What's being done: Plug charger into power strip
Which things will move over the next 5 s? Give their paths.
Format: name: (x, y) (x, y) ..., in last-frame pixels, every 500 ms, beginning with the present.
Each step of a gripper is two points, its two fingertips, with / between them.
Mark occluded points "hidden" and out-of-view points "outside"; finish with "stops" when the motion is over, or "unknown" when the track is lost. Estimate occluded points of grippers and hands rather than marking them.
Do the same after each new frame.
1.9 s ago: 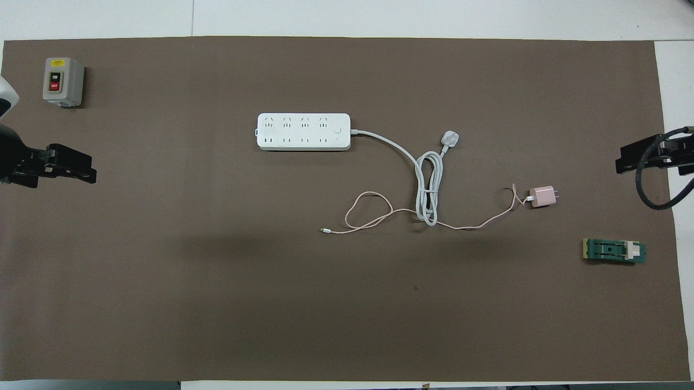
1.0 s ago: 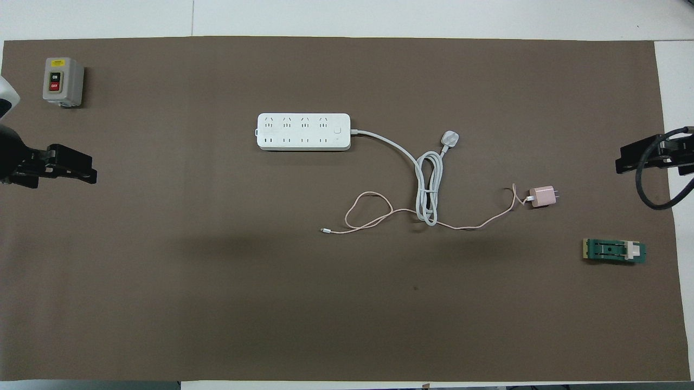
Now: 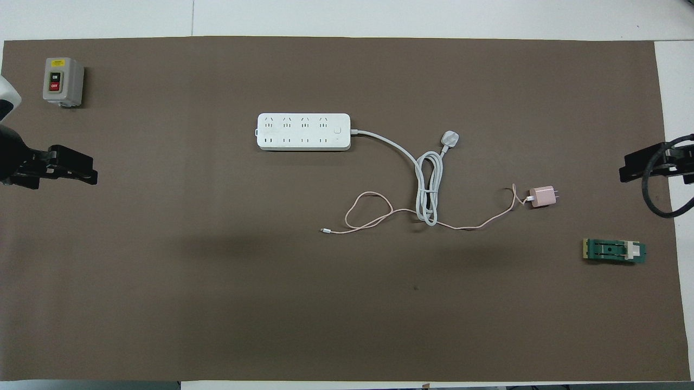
robot's left gripper: (90, 178)/(35, 183) (88, 178)/(32, 184) (88, 178)/(32, 184) (93, 178)/(37, 183) (101, 177)/(46, 180) (115, 173)/(60, 174) (116, 173)/(61, 174) (129, 180)/(74, 180) (130, 182)/(76, 182) stops
robot's right gripper: (684, 176)/(624, 174) outside/(634, 173) outside/(652, 145) outside/(664, 132) (657, 183)/(645, 131) (601, 179)/(591, 134) (567, 193)/(553, 155) (551, 196)/(540, 159) (546, 207)/(536, 171) (554, 213)/(545, 177) (553, 215)/(546, 178)

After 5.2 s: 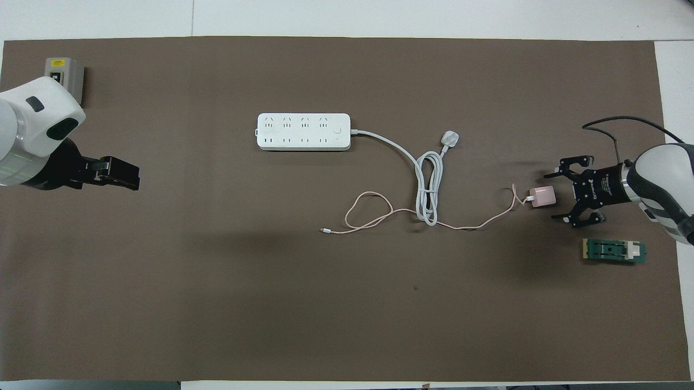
pink charger with cable: (542, 196) (542, 198) (544, 197) (557, 169) (549, 133) (466, 113) (424, 118) (374, 131) (350, 140) (338, 143) (328, 146)
robot's left gripper: (133, 183)/(80, 183) (133, 184)/(79, 184) (133, 184)/(80, 184) (144, 184)/(91, 183) (144, 177)/(97, 182) (171, 157)/(147, 173) (206, 147)/(201, 166) (268, 162)/(267, 180) (287, 156)/(288, 176) (307, 154)/(306, 174) (308, 130)/(309, 152)
robot's right gripper: (553, 214)/(546, 178) (547, 212)/(541, 184) (546, 206)/(542, 188) (566, 173)/(561, 153) (553, 136)/(549, 112) (471, 128)/(471, 104) (417, 129)/(421, 106) (376, 147)/(378, 124) (355, 157)/(358, 134) (338, 156)/(342, 133) (332, 161)/(336, 138)

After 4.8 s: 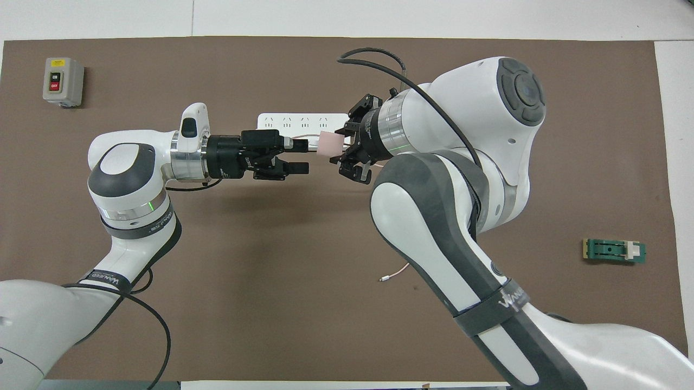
pink charger with cable: (331, 144) (324, 149) (324, 150) (325, 150) (325, 151) (324, 154) (319, 160) (313, 168) (305, 170) (273, 140) (263, 131)
robot's left gripper: (306, 138)/(308, 160) (314, 131)/(315, 153) (324, 138)/(324, 157) (326, 143)/(326, 157) (327, 145)/(327, 155) (327, 148)/(327, 155) (322, 156)/(320, 163) (313, 167)/(305, 166) (298, 170)/(289, 161) (271, 147)/(266, 133) (250, 132)/(245, 119)
robot's right gripper: (333, 160)/(337, 137) (331, 163)/(335, 139) (332, 163)/(336, 140) (332, 164)/(336, 141) (332, 164)/(336, 141) (331, 165)/(335, 142) (334, 171)/(344, 124) (366, 156)/(373, 108) (427, 137)/(430, 87) (537, 137)/(531, 85) (629, 164)/(598, 118)

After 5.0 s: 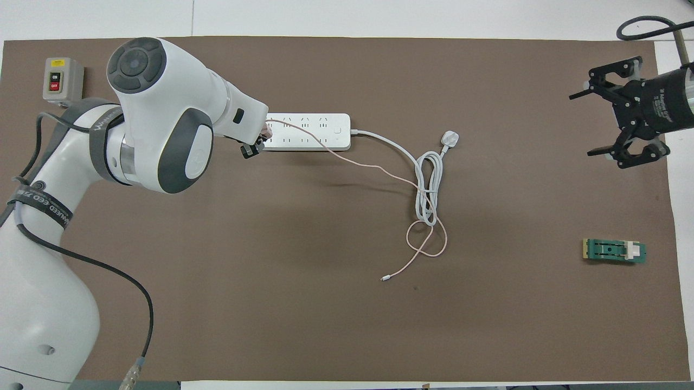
pink charger with cable: (262, 131) (258, 115) (261, 118) (265, 125) (267, 130) (267, 132) stops
robot's left gripper: (250, 131)/(245, 118) (257, 119)/(253, 105) (260, 124)/(257, 110) (263, 135)/(260, 122) (266, 142)/(263, 129) stops
robot's right gripper: (631, 165)/(599, 119) (674, 195)/(621, 165) (671, 186)/(611, 171) (684, 179)/(621, 173) (682, 180)/(620, 183) (681, 188)/(619, 192) (681, 194)/(620, 199) stops

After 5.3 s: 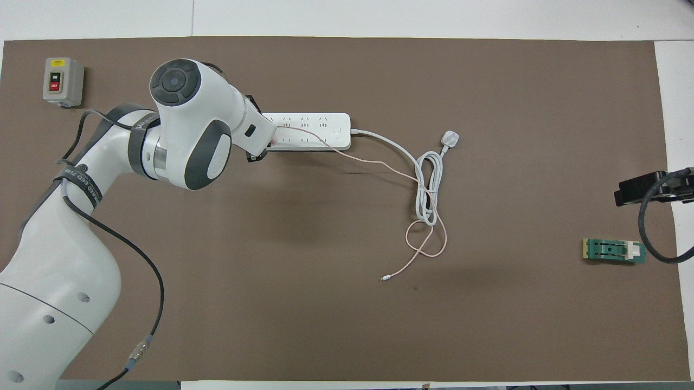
robot's left gripper: (265, 144)/(263, 130) (265, 144)/(263, 131) (265, 146)/(266, 133) (265, 146)/(266, 133) (265, 153)/(265, 123) (257, 144)/(255, 106) (258, 141)/(256, 116) (258, 142)/(258, 129) (258, 142)/(259, 129) (252, 147)/(253, 117) (236, 141)/(227, 102)

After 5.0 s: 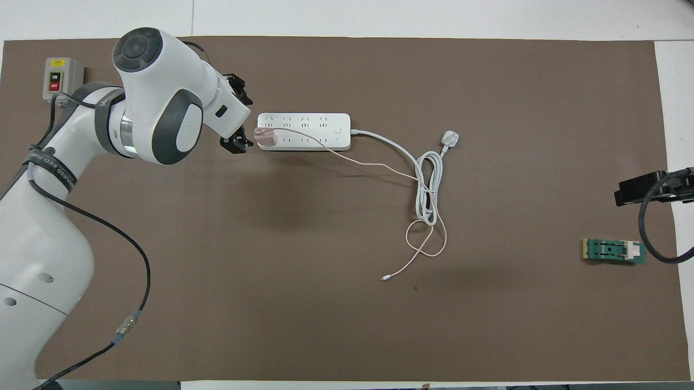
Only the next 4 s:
robot's left gripper: (235, 141)/(226, 102) (171, 155)/(139, 127) (128, 141)/(76, 149) (113, 145)/(61, 159) (91, 150)/(36, 165) (86, 175)/(27, 186) stops

